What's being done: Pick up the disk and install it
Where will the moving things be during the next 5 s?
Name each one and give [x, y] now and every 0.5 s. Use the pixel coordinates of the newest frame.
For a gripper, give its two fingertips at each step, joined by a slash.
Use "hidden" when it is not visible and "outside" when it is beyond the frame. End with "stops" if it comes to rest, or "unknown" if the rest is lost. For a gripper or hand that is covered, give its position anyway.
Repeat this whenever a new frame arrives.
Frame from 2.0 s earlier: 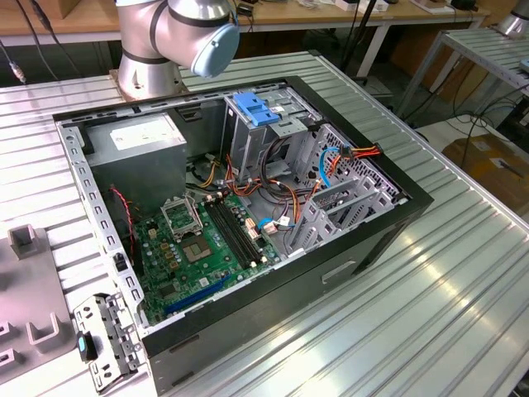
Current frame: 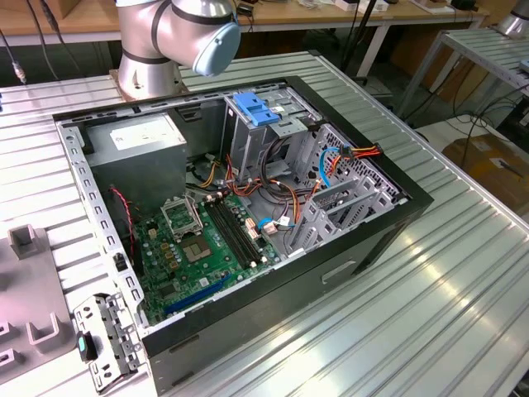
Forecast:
hard disk in blue caddy: hidden hidden hidden [4, 61] [5, 48] [6, 43] [8, 38] [11, 35] [15, 32] [18, 31] [23, 36]

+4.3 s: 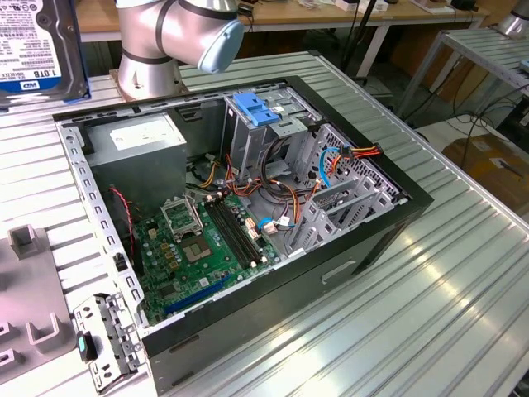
hard disk in blue caddy: [17, 30] [21, 34] [26, 38] [30, 42] [47, 42] [75, 40] [92, 38] [117, 36] [137, 35] [148, 38] [155, 41]
gripper: outside outside outside outside outside/[4, 21] [35, 3]/[42, 19] [59, 2]/[66, 17] [82, 2]/[90, 16] [106, 1]/[115, 15] [121, 3]/[131, 17] [128, 9]/[138, 23]

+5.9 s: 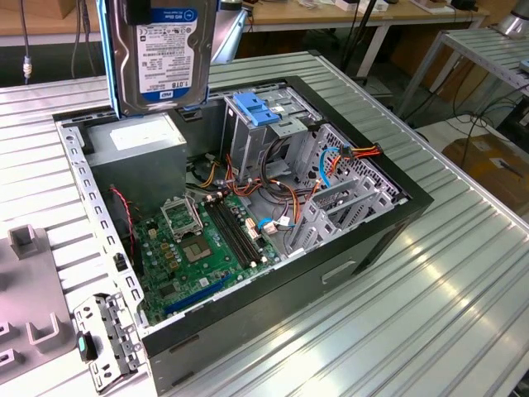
hard disk in blue caddy: [159, 41] [161, 44] [164, 47] [167, 50] [172, 52] [180, 55] [188, 57] [196, 62] [206, 71] [215, 81] [232, 82]
gripper: [130, 9]/[140, 24] [131, 11]/[141, 25] [133, 14]/[144, 28] [136, 17]/[147, 32] [140, 23]/[151, 38] [147, 26]/[158, 42] [159, 26]/[171, 41] [166, 27]/[178, 42] [173, 36]/[186, 52] [184, 48]/[197, 65] [202, 51]/[215, 68]

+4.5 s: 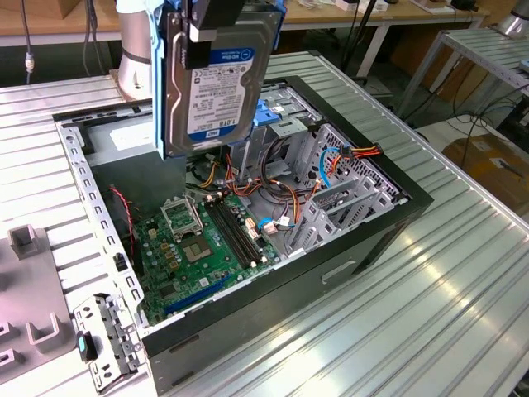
hard disk in blue caddy: [215, 81] [232, 82] [252, 81] [273, 79] [297, 75] [306, 77] [316, 85] [326, 97] [334, 102] [343, 108] [352, 113]
gripper: [184, 48]/[197, 65] [202, 51]/[215, 68] [225, 50]/[239, 66] [249, 47]/[264, 63] [276, 44]/[291, 59] [289, 44]/[304, 58] [300, 54]/[316, 70] [313, 68]/[330, 84] [327, 79]/[344, 96] [341, 86]/[358, 102] [353, 90]/[369, 106]

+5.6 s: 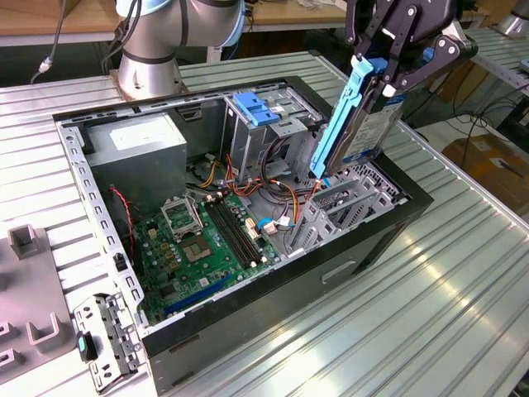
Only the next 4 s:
hard disk in blue caddy: [362, 120] [359, 126] [361, 135] [363, 145] [365, 150] [363, 154] [359, 157] [356, 160] [356, 160]
gripper: [358, 93]/[374, 107] [356, 99]/[372, 114] [358, 111]/[373, 125] [361, 119]/[376, 134] [362, 125]/[378, 139] [360, 129]/[376, 143] [354, 133]/[368, 147] stops

